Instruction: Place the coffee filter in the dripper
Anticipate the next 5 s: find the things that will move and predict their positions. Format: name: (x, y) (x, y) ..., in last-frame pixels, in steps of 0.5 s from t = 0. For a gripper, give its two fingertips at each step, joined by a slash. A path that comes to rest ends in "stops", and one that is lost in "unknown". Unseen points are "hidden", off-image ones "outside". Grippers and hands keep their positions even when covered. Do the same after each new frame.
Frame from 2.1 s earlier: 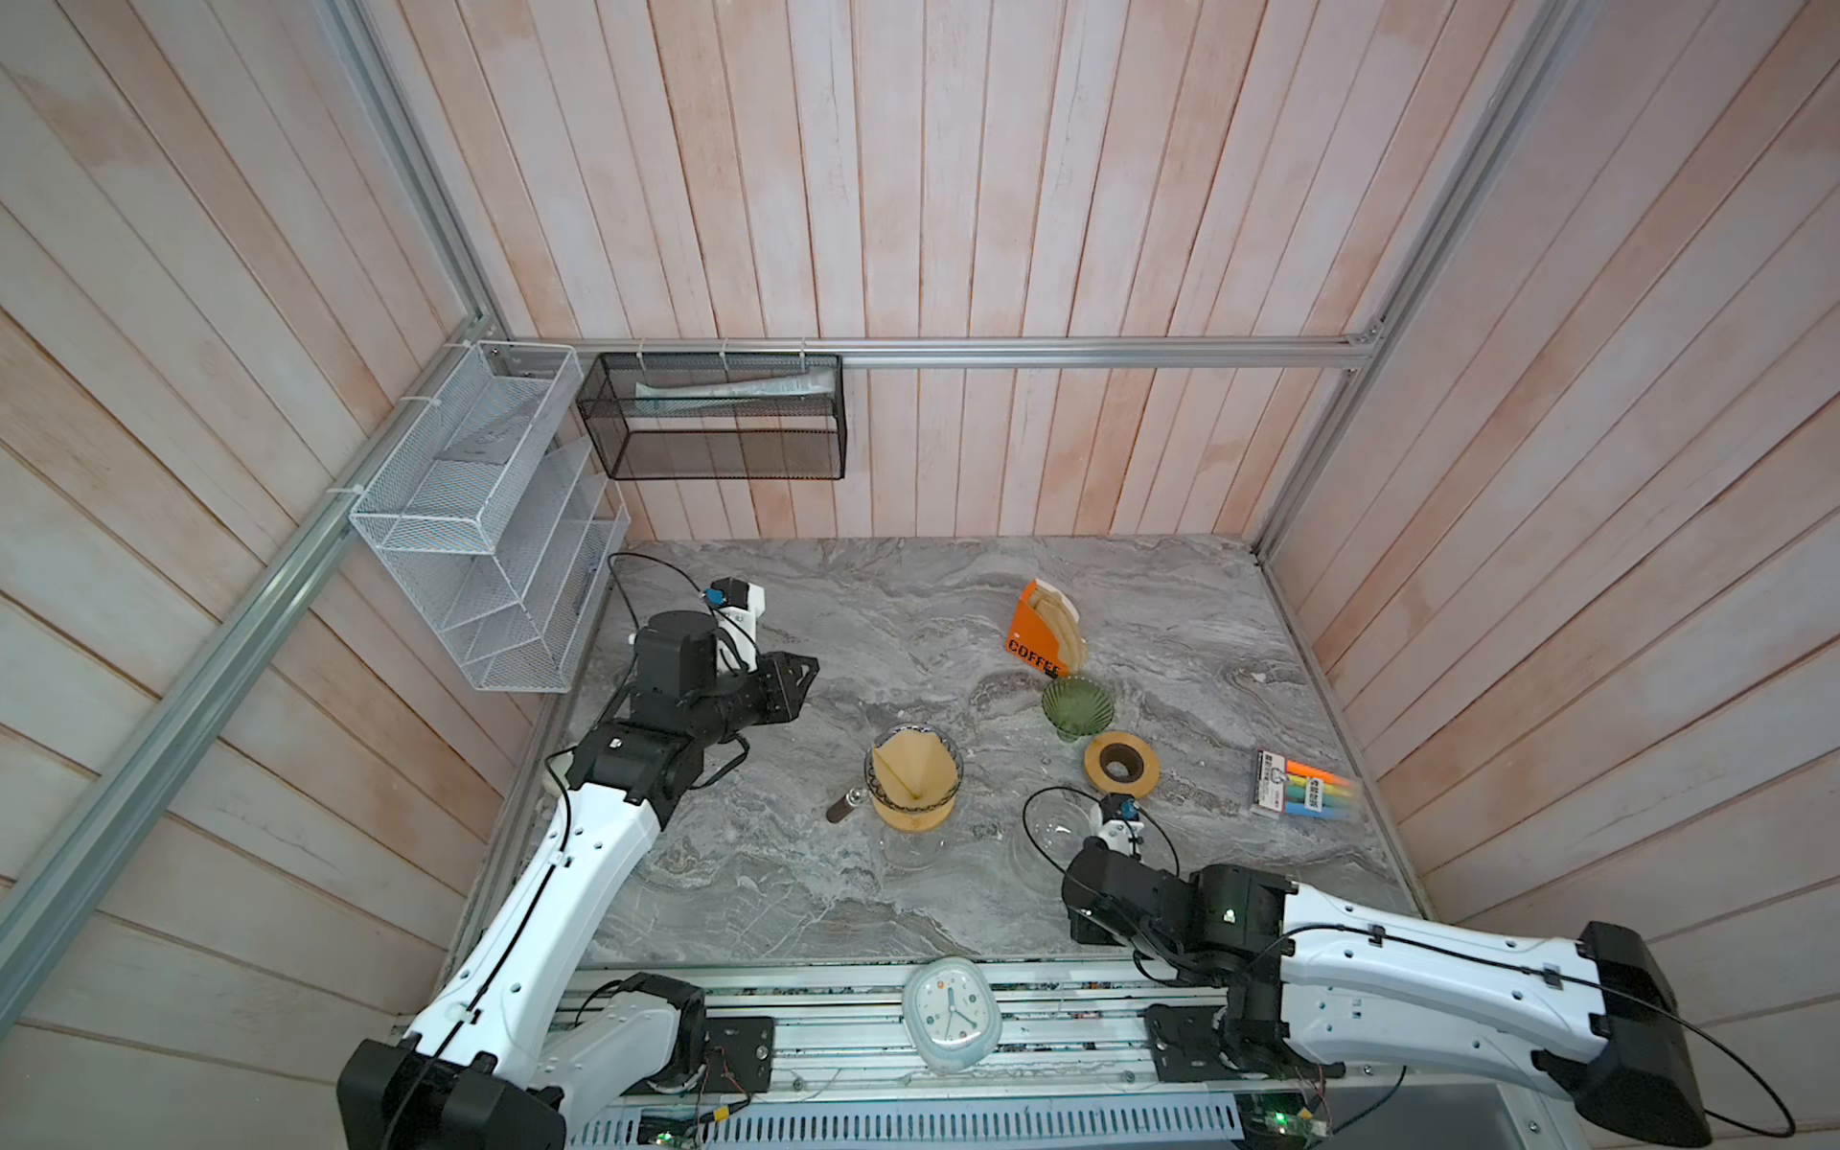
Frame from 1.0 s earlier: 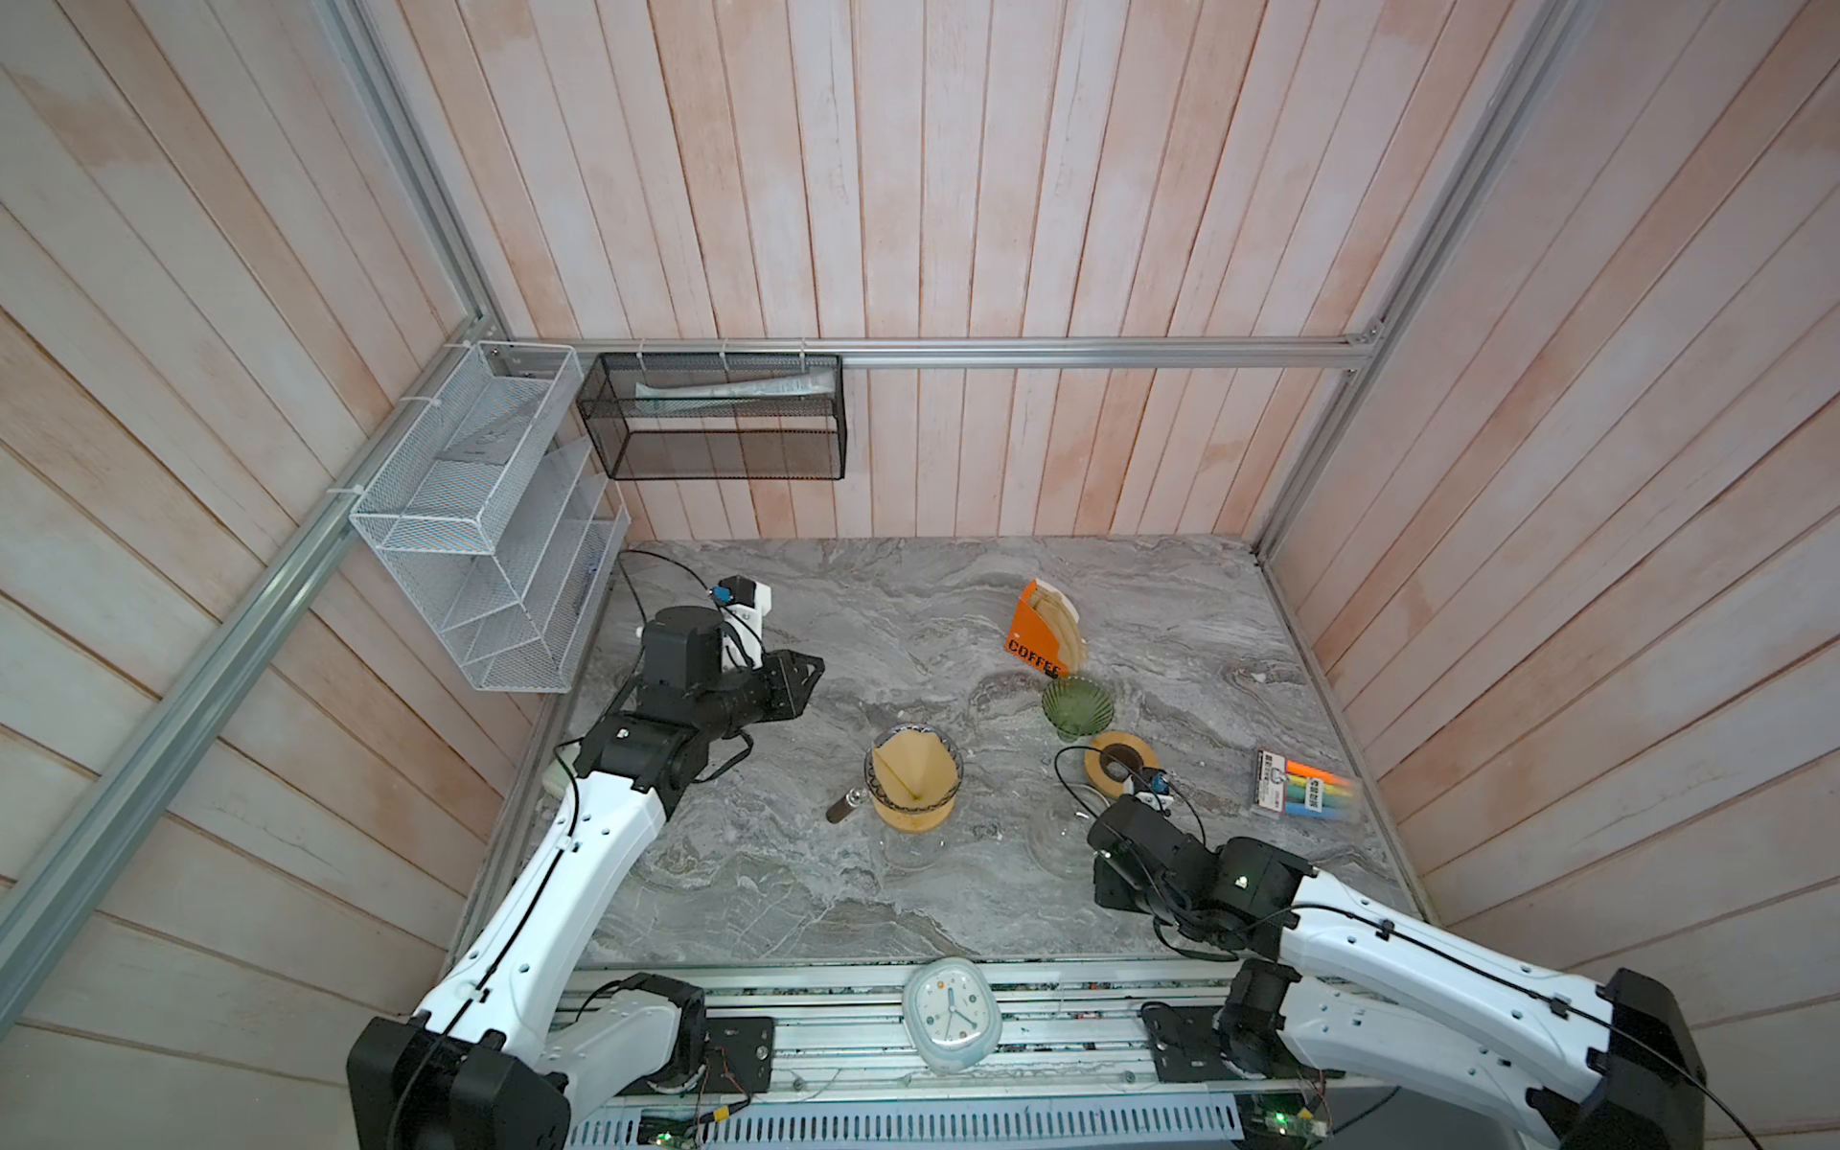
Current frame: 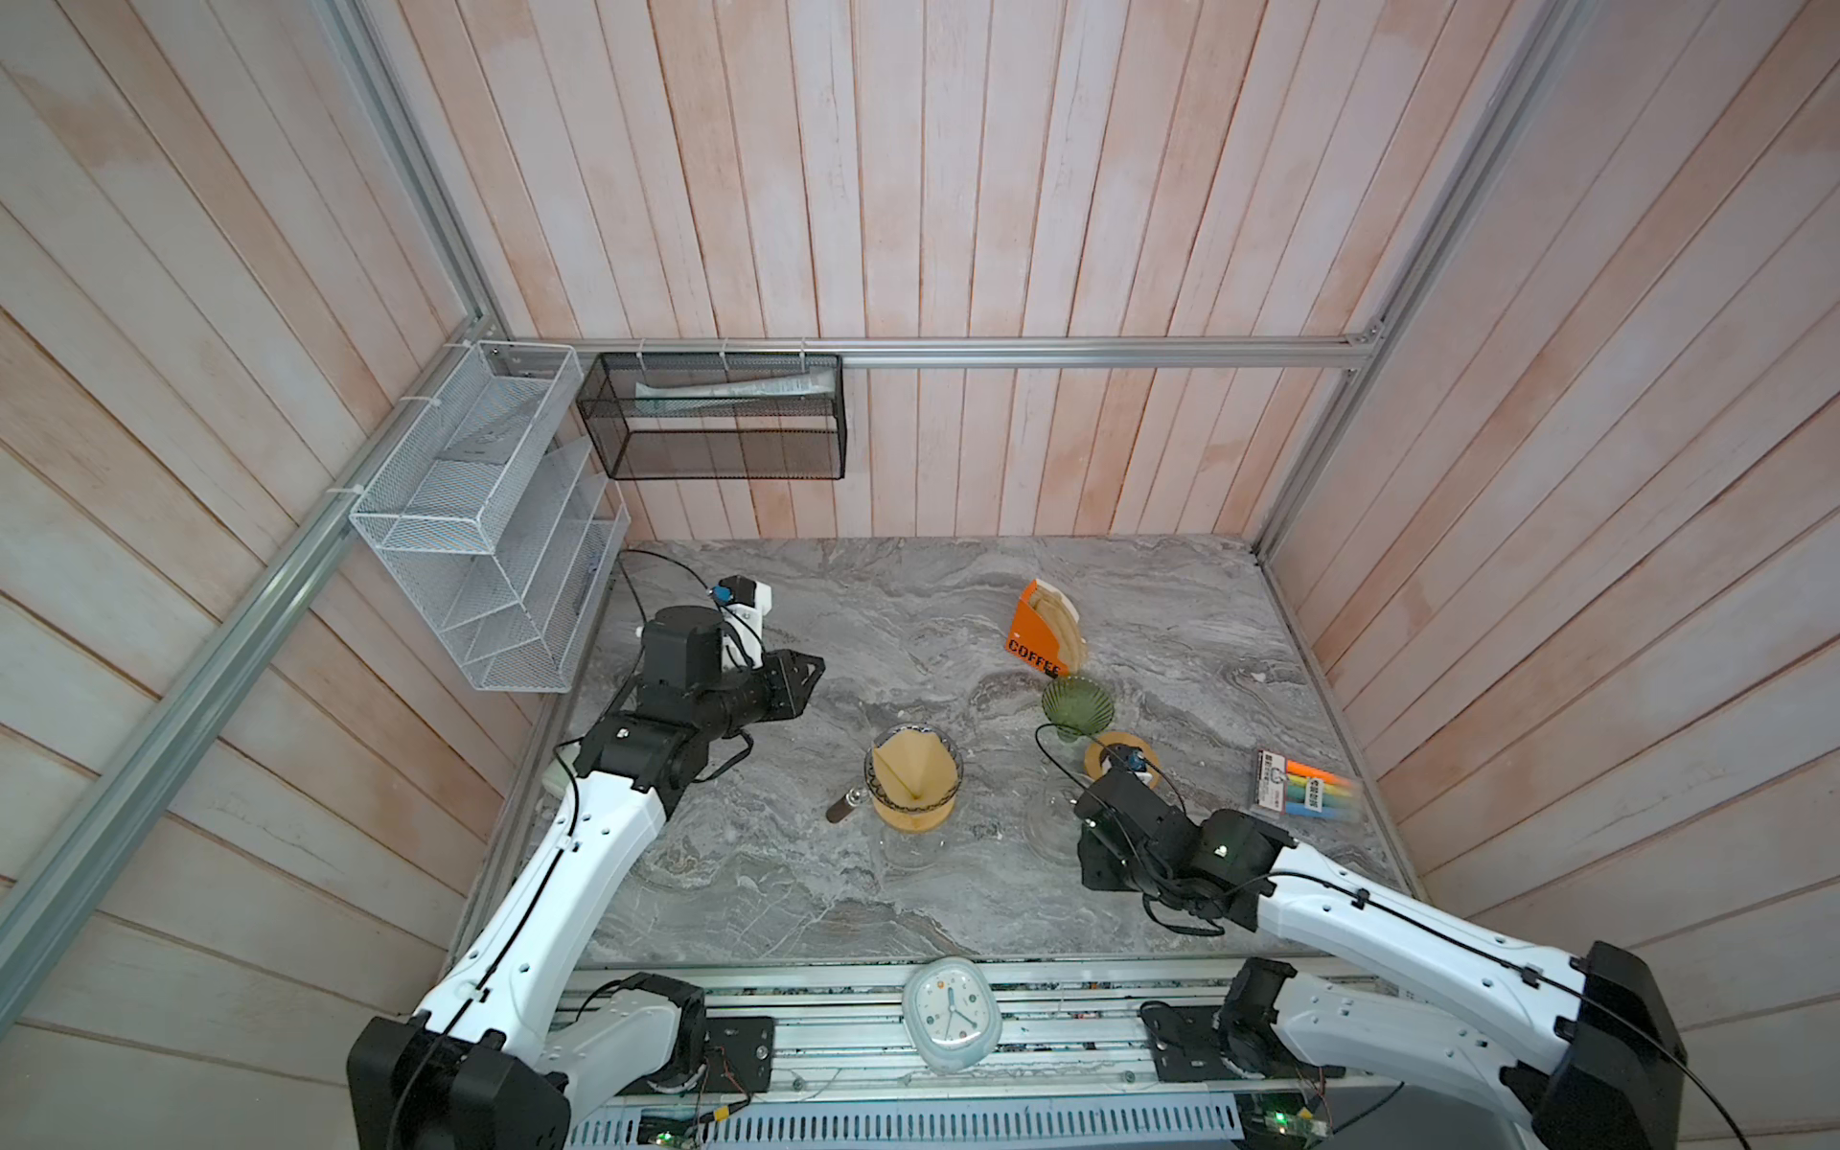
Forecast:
left gripper: (825, 661)/(816, 678) (825, 661)/(816, 678) (825, 661)/(816, 678) (828, 661)/(819, 678) (831, 661)/(822, 678) (836, 634)/(827, 652) (840, 615)/(832, 632) stops
right gripper: (1081, 845)/(1098, 837) (1091, 849)/(1108, 840) (1098, 851)/(1115, 842) (1097, 825)/(1107, 806) (1095, 798)/(1099, 770) (1119, 785)/(1122, 759) (1133, 776)/(1136, 754) (1125, 776)/(1127, 756) (1117, 776)/(1118, 758) (1131, 778)/(1132, 761) (1148, 769)/(1151, 751)

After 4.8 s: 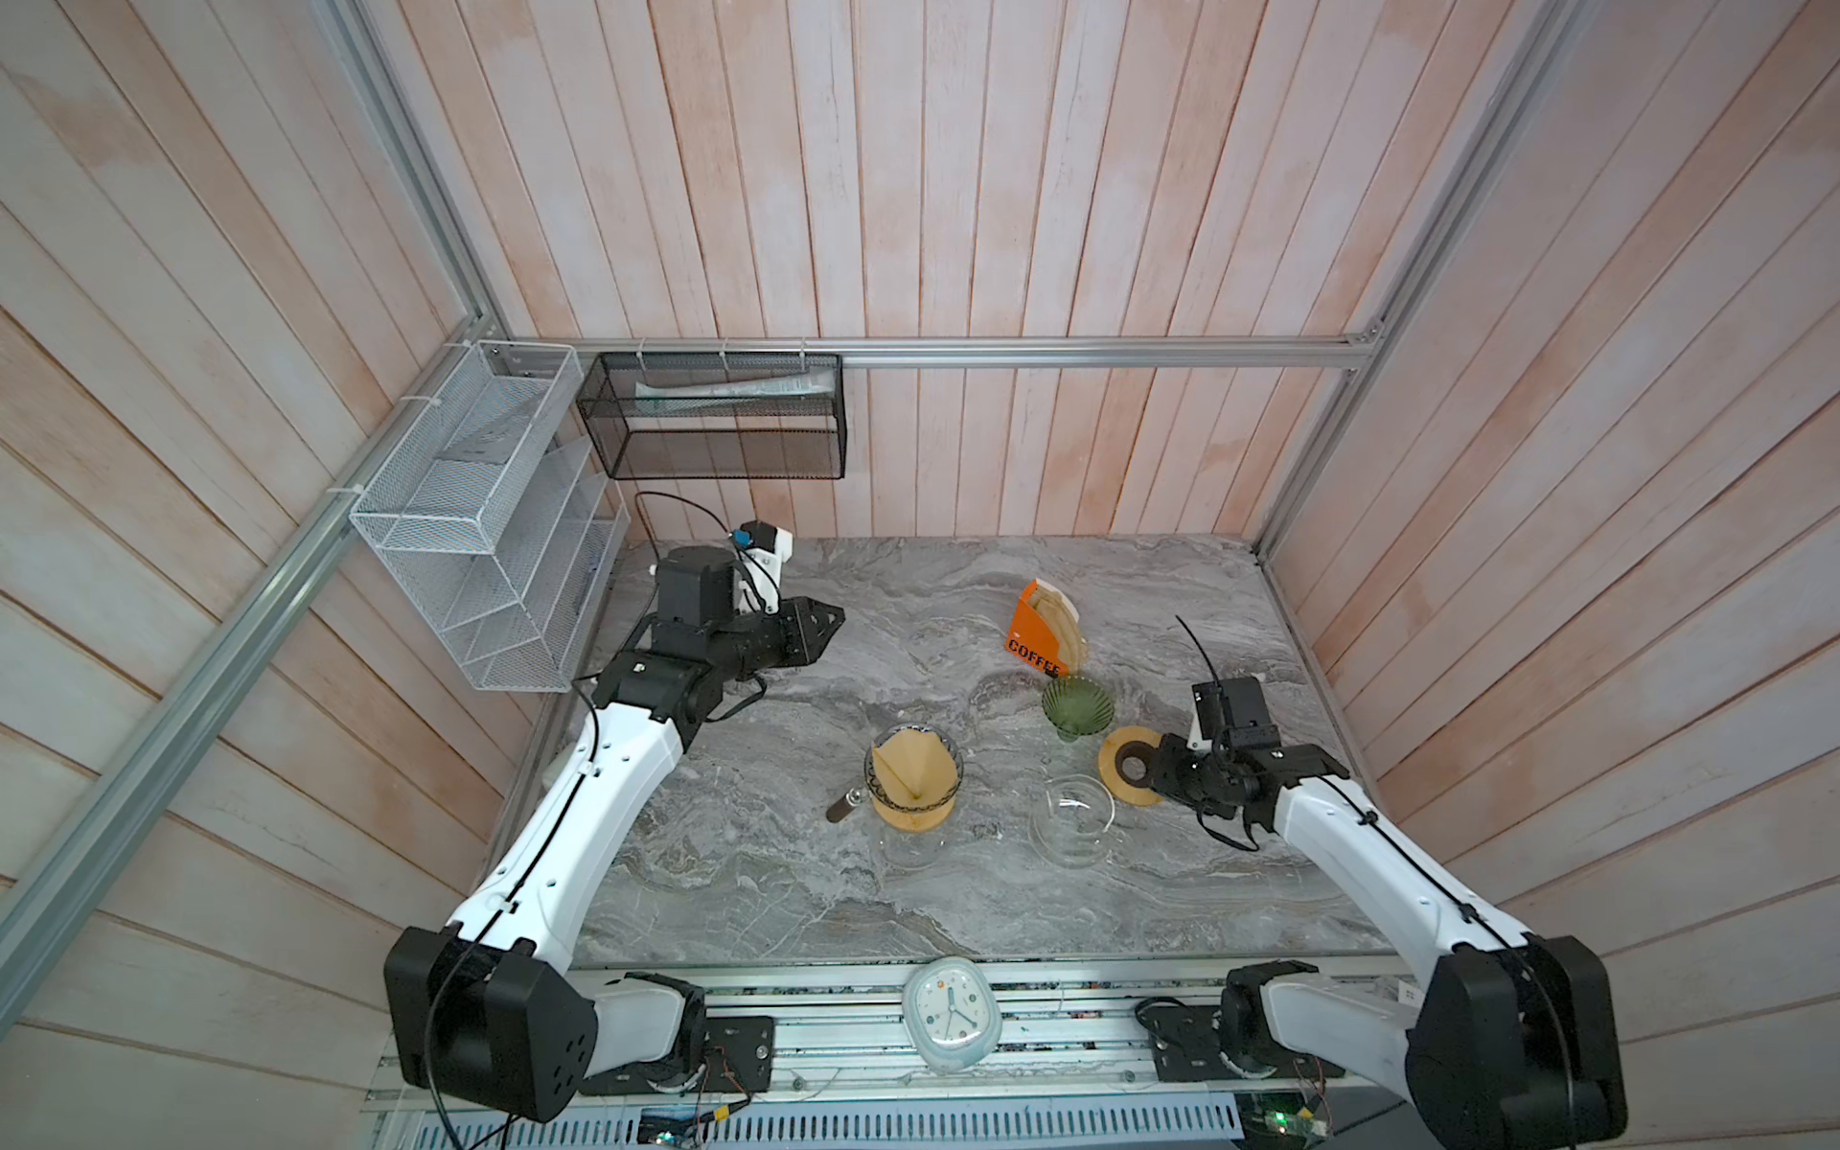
wooden ring holder: (1136, 765) (1147, 733) (1103, 752) (1086, 781) (1081, 793) stops
left gripper: (845, 609)/(837, 627) (848, 612)/(839, 630) (879, 601)/(871, 618) (900, 591)/(891, 605) (903, 589)/(894, 604) (903, 591)/(894, 605) (902, 593)/(893, 608) (900, 595)/(891, 609) (902, 593)/(893, 607) (932, 562)/(923, 577) (980, 590)/(971, 604)
right gripper: (1144, 779)/(1147, 762) (1156, 747)/(1159, 730) (1110, 763)/(1113, 746) (1089, 790)/(1092, 773) (1093, 796)/(1095, 779) (1094, 798)/(1097, 778) (1094, 799)/(1098, 775) (1092, 791)/(1097, 767) (1093, 771)/(1096, 751) (1136, 732)/(1139, 712) (1103, 718)/(1105, 698)

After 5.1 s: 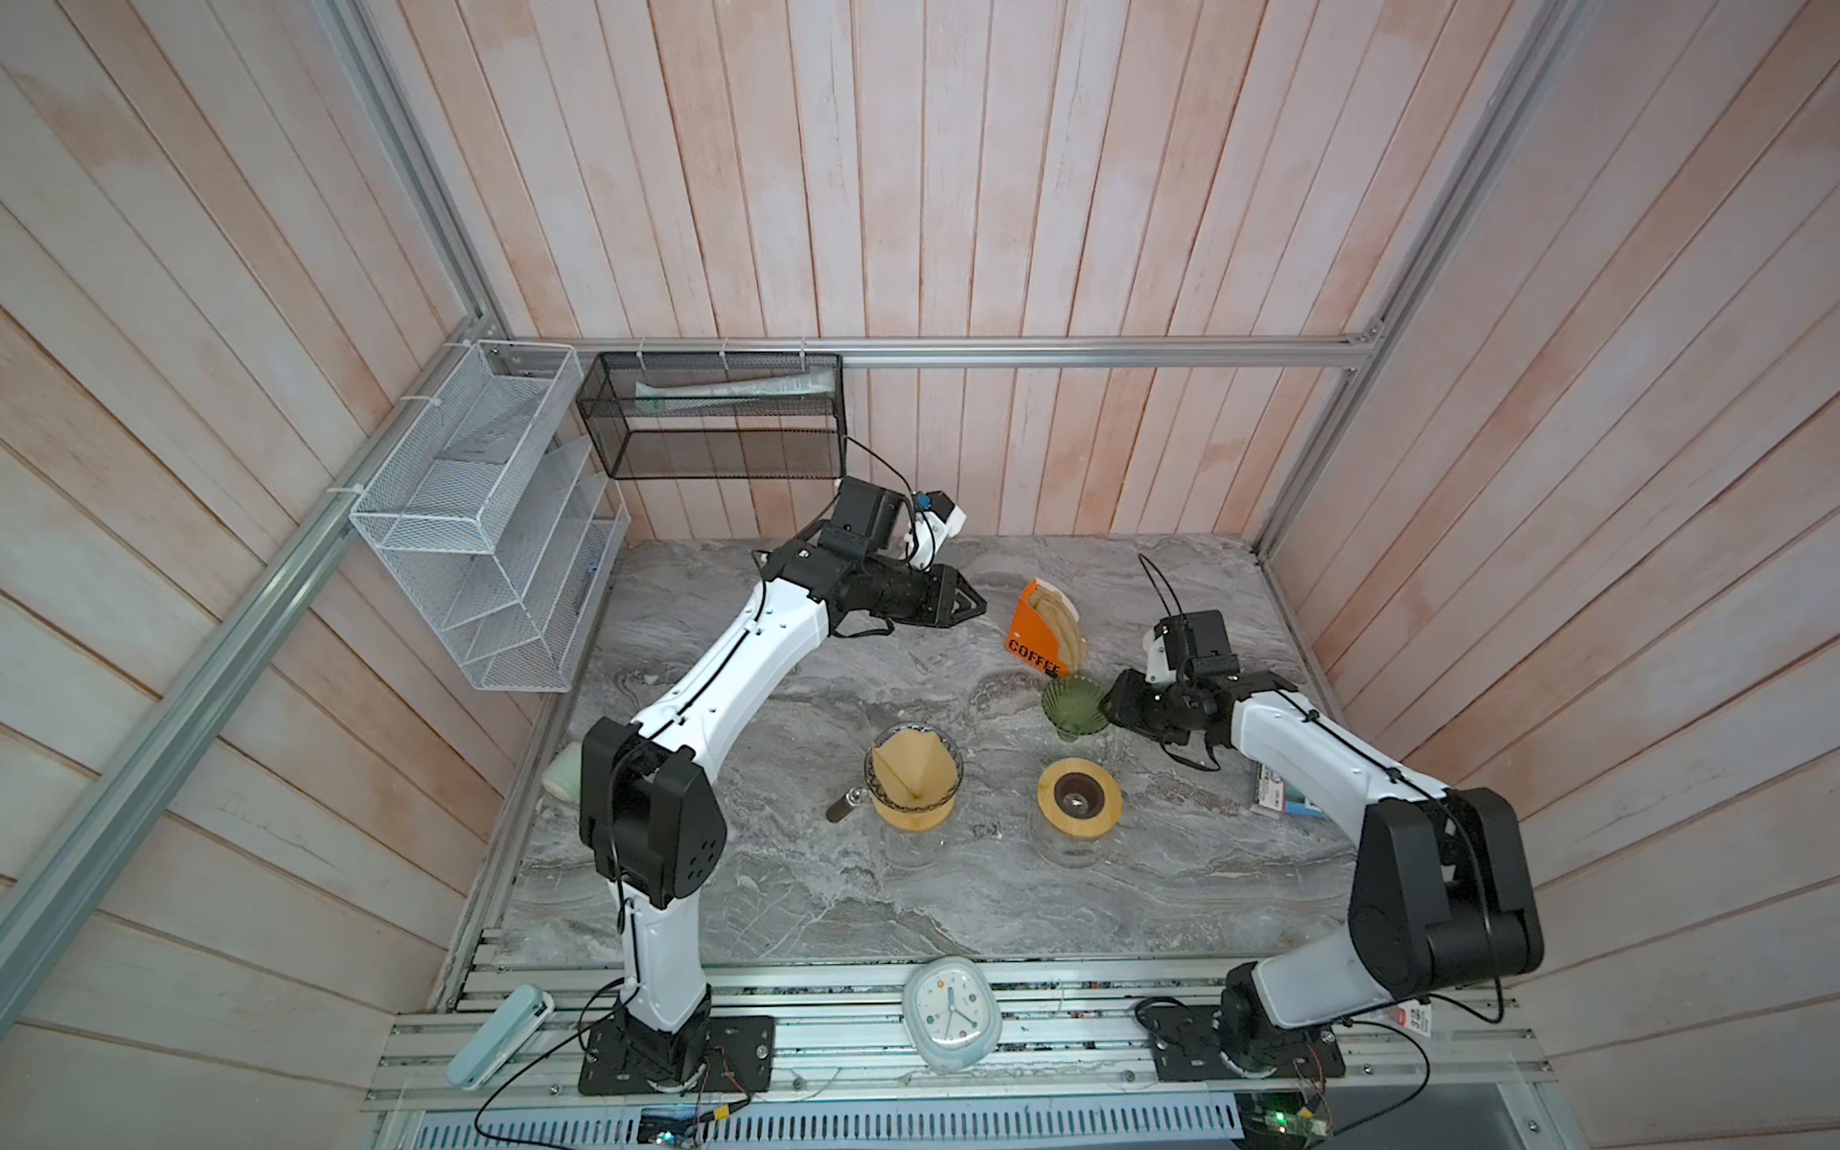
green glass dripper: (1078, 704) (1079, 702) (1080, 700) (1088, 685) (1104, 650) (1095, 691) (1087, 733) (1084, 772) stops
left gripper: (986, 601)/(977, 615) (986, 612)/(977, 625) (986, 623)/(977, 635) (985, 626)/(977, 638) (983, 618)/(975, 630) (1019, 641)/(1011, 654) (1055, 664)/(1046, 678) (1061, 691)/(1052, 705) (1062, 715)/(1053, 729) (1060, 738)/(1051, 752) (1057, 744)/(1046, 756)
right gripper: (1098, 716)/(1101, 696) (1098, 710)/(1101, 694) (1098, 705)/(1101, 691) (1106, 690)/(1108, 678) (1124, 661)/(1127, 650) (1115, 699)/(1118, 687) (1107, 736)/(1110, 724) (1105, 769)/(1108, 758) stops

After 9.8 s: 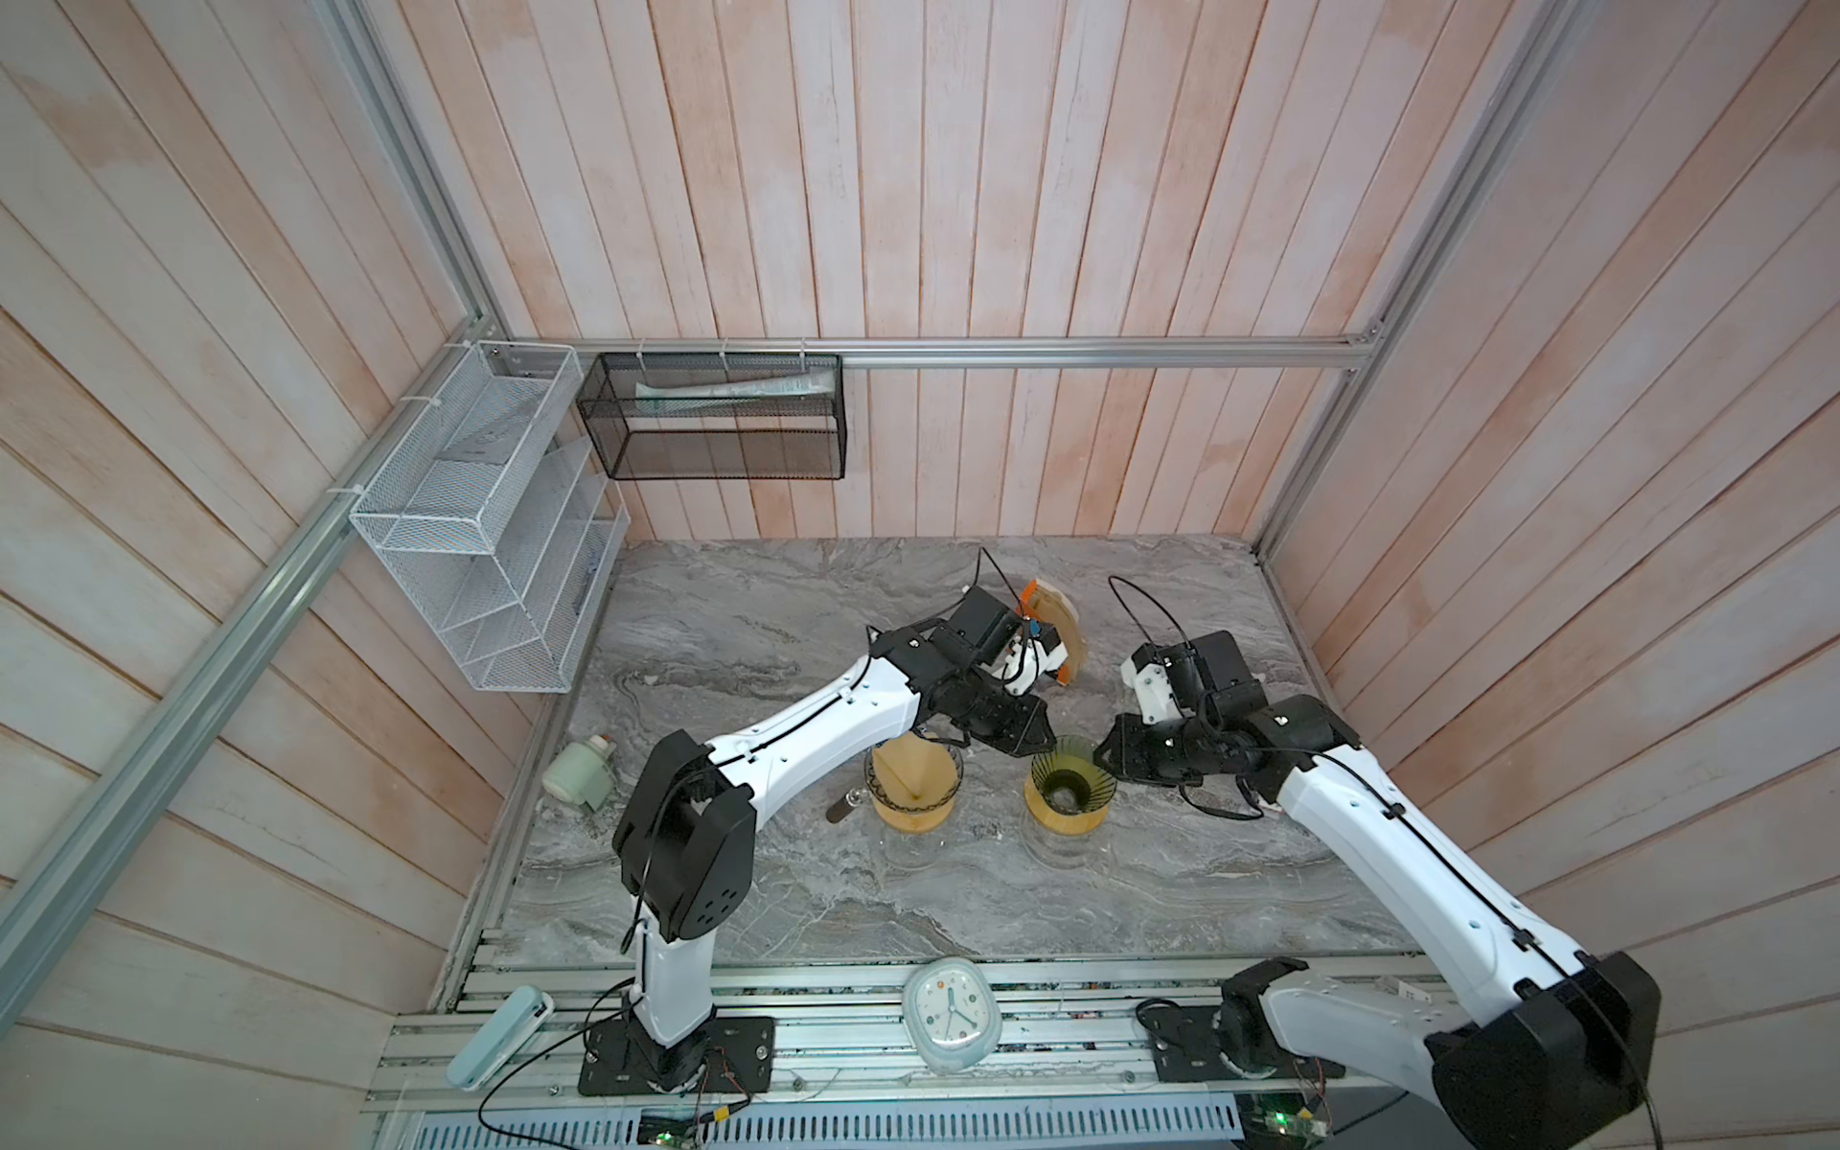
left gripper: (1055, 745)/(1044, 756) (1058, 747)/(1046, 762) (1061, 727)/(1049, 742) (1052, 768)/(1041, 782) (1052, 788)/(1041, 802) (1052, 791)/(1041, 805) (1047, 765)/(1035, 780) (1030, 707)/(1019, 722) (995, 598)/(986, 615) (983, 594)/(974, 610) (971, 591)/(962, 606)
right gripper: (1093, 762)/(1095, 747) (1095, 765)/(1098, 750) (1098, 762)/(1101, 747) (1110, 773)/(1113, 759) (1107, 793)/(1110, 779) (1107, 793)/(1110, 779) (1109, 763)/(1112, 749) (1100, 717)/(1103, 701) (1075, 647)/(1078, 630) (1066, 638)/(1070, 622) (1056, 630)/(1061, 615)

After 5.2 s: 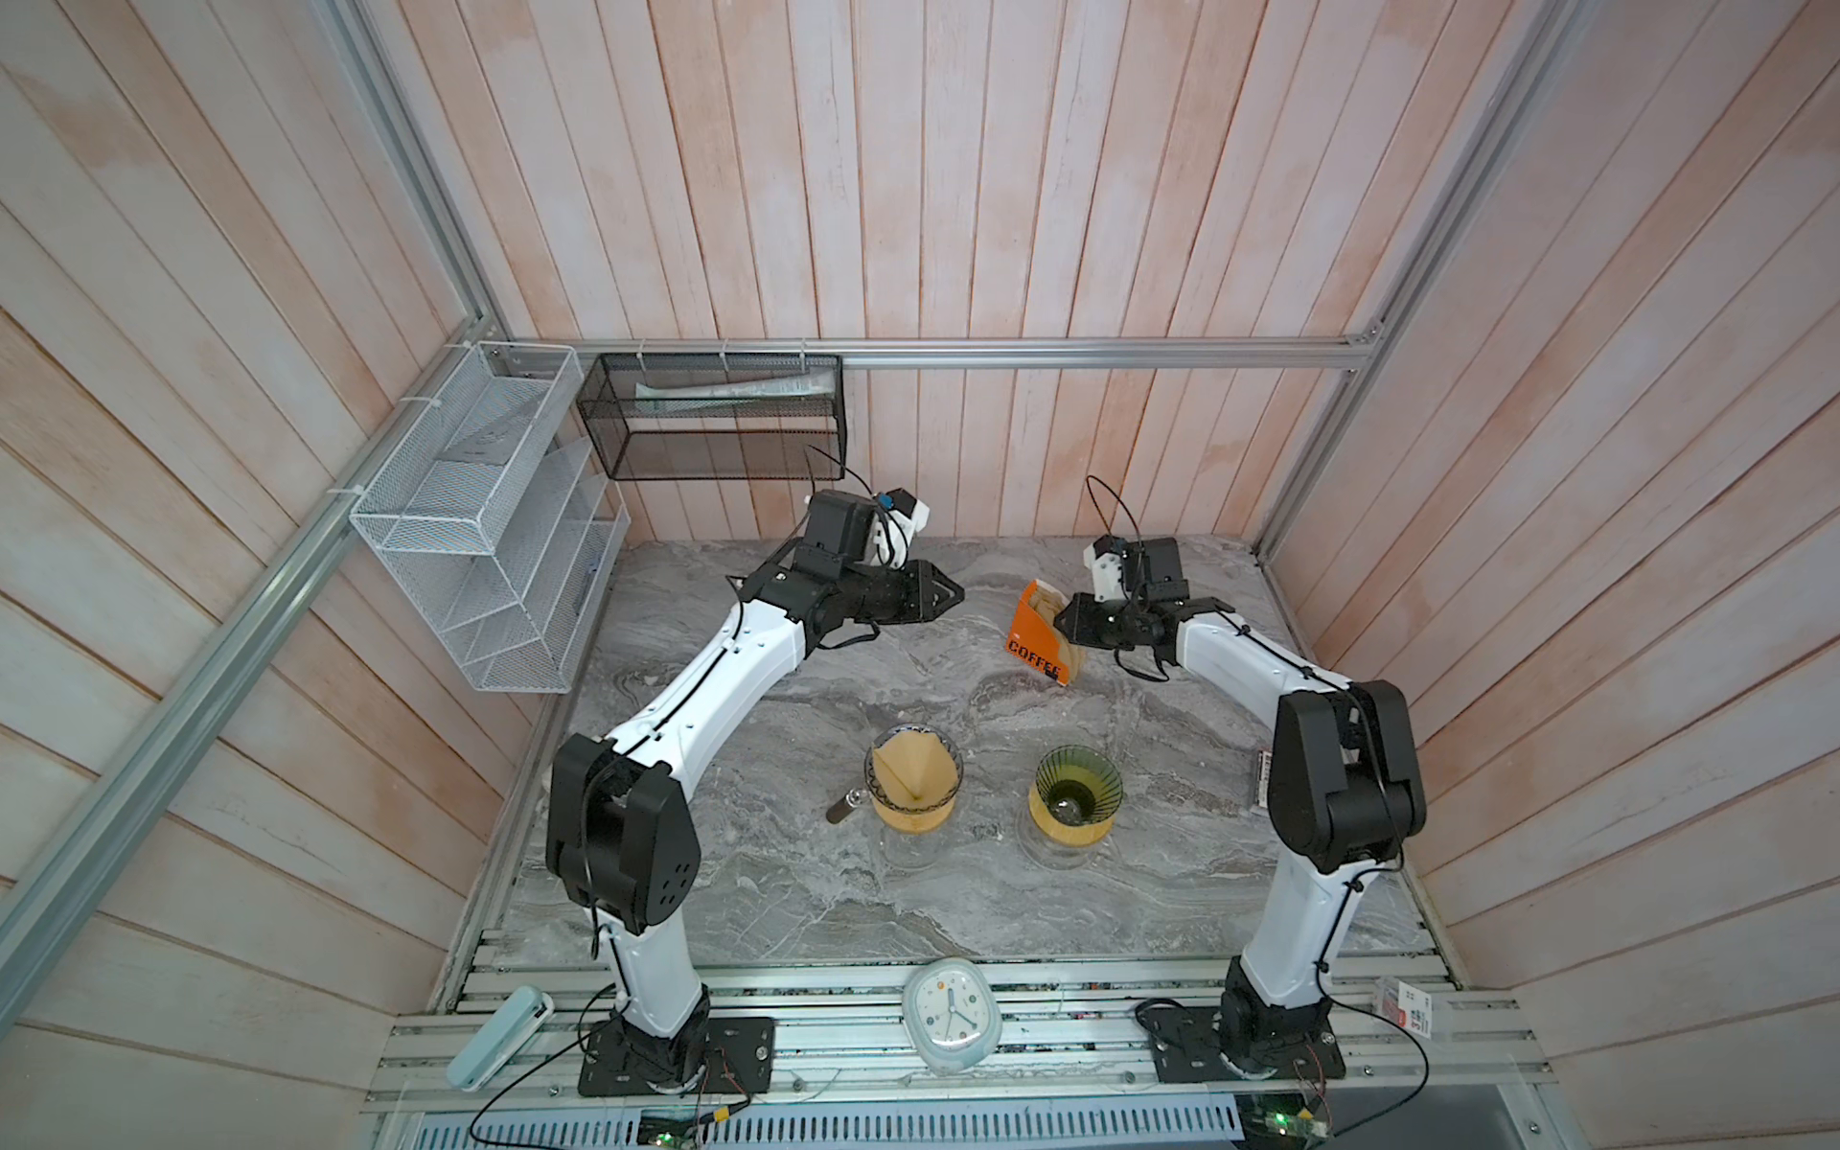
brown paper coffee filter: (1055, 627) (1055, 627) (1055, 627) (1056, 627) (1064, 627) (1076, 628) (1076, 634) (1081, 642) (1093, 674) (1103, 718) (1107, 747)
right gripper: (1052, 627)/(1058, 612) (1052, 624)/(1057, 614) (1052, 621)/(1055, 615) (1053, 619)/(1056, 614) (1060, 611)/(1063, 605) (1072, 607)/(1075, 602) (1079, 611)/(1082, 605) (1089, 621)/(1092, 615) (1100, 654)/(1103, 648) (1110, 698)/(1113, 692) (1115, 727)/(1118, 722)

